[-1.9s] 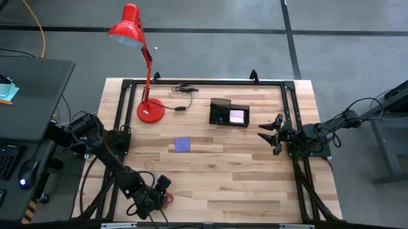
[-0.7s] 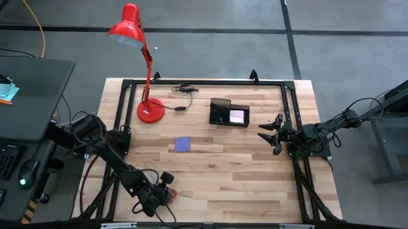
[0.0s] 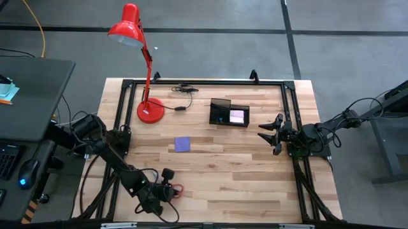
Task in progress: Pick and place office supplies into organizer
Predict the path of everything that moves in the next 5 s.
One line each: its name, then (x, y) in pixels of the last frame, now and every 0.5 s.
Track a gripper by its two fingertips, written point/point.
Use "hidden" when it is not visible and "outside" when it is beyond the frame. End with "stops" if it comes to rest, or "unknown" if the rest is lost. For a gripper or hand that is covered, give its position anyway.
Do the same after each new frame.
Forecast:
red scissors: (172, 188) (180, 183) (185, 176) (194, 170) (208, 139) (211, 107) (212, 106) (215, 115) (216, 129) (218, 138) (219, 138)
robot's left gripper: (178, 193)/(178, 193) (186, 188)/(186, 189) (192, 184)/(192, 185) (201, 179)/(201, 180) (216, 142)/(216, 143) (208, 97)/(207, 98) (217, 100)/(217, 101) (217, 109)/(216, 110) (219, 128)/(218, 128) (221, 136)/(221, 137) (223, 135)/(222, 136)
robot's right gripper: (257, 133)/(258, 126) (257, 133)/(258, 126) (257, 133)/(258, 126) (257, 133)/(258, 126) (257, 133)/(258, 126) (257, 133)/(258, 126) (257, 133)/(258, 126) (258, 130)/(259, 123) (260, 127)/(261, 120) (256, 136)/(257, 124) (248, 135)/(249, 123)

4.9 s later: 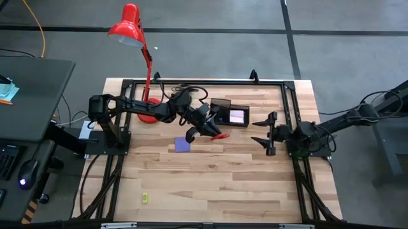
red scissors: (218, 137) (221, 139) (222, 139) (222, 139) (221, 138) (222, 134) (223, 129) (226, 118) (229, 102) (227, 96) (221, 98)
robot's left gripper: (222, 135)/(221, 136) (226, 138)/(225, 139) (226, 139)/(225, 139) (226, 138)/(226, 139) (227, 136)/(225, 137) (224, 113)/(221, 119) (219, 112)/(216, 118) (208, 121)/(207, 129) (203, 130)/(203, 138) (203, 134)/(203, 142) (202, 134)/(202, 143)
robot's right gripper: (251, 137)/(252, 124) (235, 138)/(236, 125) (228, 143)/(227, 130) (228, 140)/(227, 137) (228, 139)/(227, 138) (228, 140)/(227, 140) (228, 130)/(228, 129) (232, 119)/(232, 118) (235, 101)/(236, 100) (232, 97)/(233, 96) (223, 98)/(224, 98)

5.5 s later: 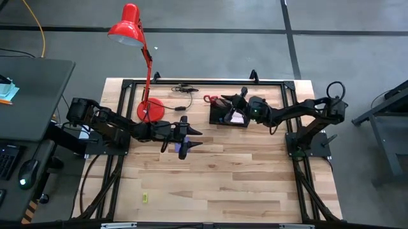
robot's left gripper: (202, 135)/(202, 143) (202, 135)/(202, 143) (200, 138)/(199, 146) (195, 134)/(195, 142) (195, 133)/(195, 141) (190, 130)/(191, 137) (186, 127)/(188, 134) (183, 132)/(184, 139) (181, 137)/(182, 145) (181, 138)/(182, 146) (180, 135)/(182, 147)
robot's right gripper: (219, 99)/(220, 96) (211, 118)/(212, 115) (212, 144)/(211, 140) (216, 137)/(217, 129) (244, 132)/(245, 125) (258, 125)/(260, 118) stops

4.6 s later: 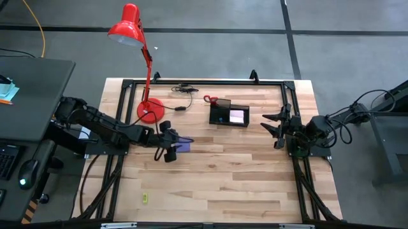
purple sticky note: (182, 144) (183, 145) (185, 145) (186, 145) (187, 145) (187, 146) (187, 147) (188, 147) (191, 146) (201, 144) (214, 141)
robot's left gripper: (180, 137)/(181, 145) (179, 134)/(182, 148) (179, 136)/(181, 150) (181, 137)/(184, 150) (183, 138)/(185, 152) (184, 140)/(186, 154) (185, 140)/(187, 155) (184, 140)/(186, 155) (186, 141)/(187, 151) (198, 140)/(199, 150) (215, 135)/(215, 146)

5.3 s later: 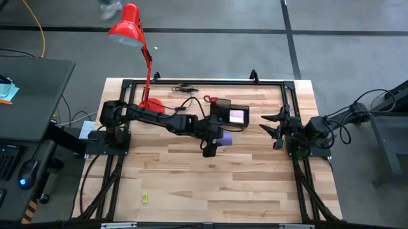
purple sticky note: (223, 139) (226, 137) (225, 137) (228, 136) (232, 134) (235, 132) (235, 131) (233, 131) stops
robot's left gripper: (222, 133)/(221, 144) (224, 132)/(224, 143) (223, 133)/(224, 143) (227, 131)/(227, 142) (231, 128)/(230, 139) (233, 125)/(233, 137) (233, 125)/(233, 136) (233, 125)/(233, 137) (231, 127)/(230, 137) stops
robot's right gripper: (259, 124)/(261, 117) (259, 125)/(261, 117) (259, 125)/(261, 117) (259, 125)/(261, 118) (260, 124)/(259, 122) (255, 131)/(255, 129) (247, 134)/(249, 132) (241, 132)/(243, 131) (240, 134)/(241, 133) (237, 134)/(238, 133) (231, 132)/(232, 131)

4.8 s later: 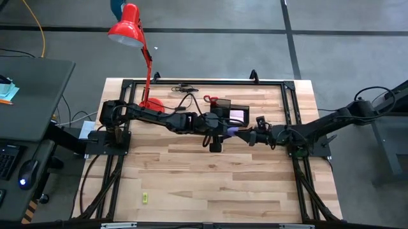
purple sticky note: (231, 132) (231, 131) (231, 130) (233, 128) (240, 124) (242, 120) (242, 116) stops
robot's left gripper: (231, 128)/(231, 136) (228, 126)/(228, 135) (223, 121)/(224, 132) (220, 126)/(220, 139) (228, 127)/(228, 141) (208, 127)/(209, 140) (205, 125)/(206, 138) stops
robot's right gripper: (234, 132)/(235, 131) (231, 133)/(231, 132) (232, 132)/(232, 132) (239, 128)/(240, 128) (248, 124)/(248, 124) (245, 127)/(245, 127) (246, 118)/(246, 118) (246, 114)/(246, 114) (241, 115)/(241, 115) (238, 116)/(242, 117) (236, 111)/(245, 110)

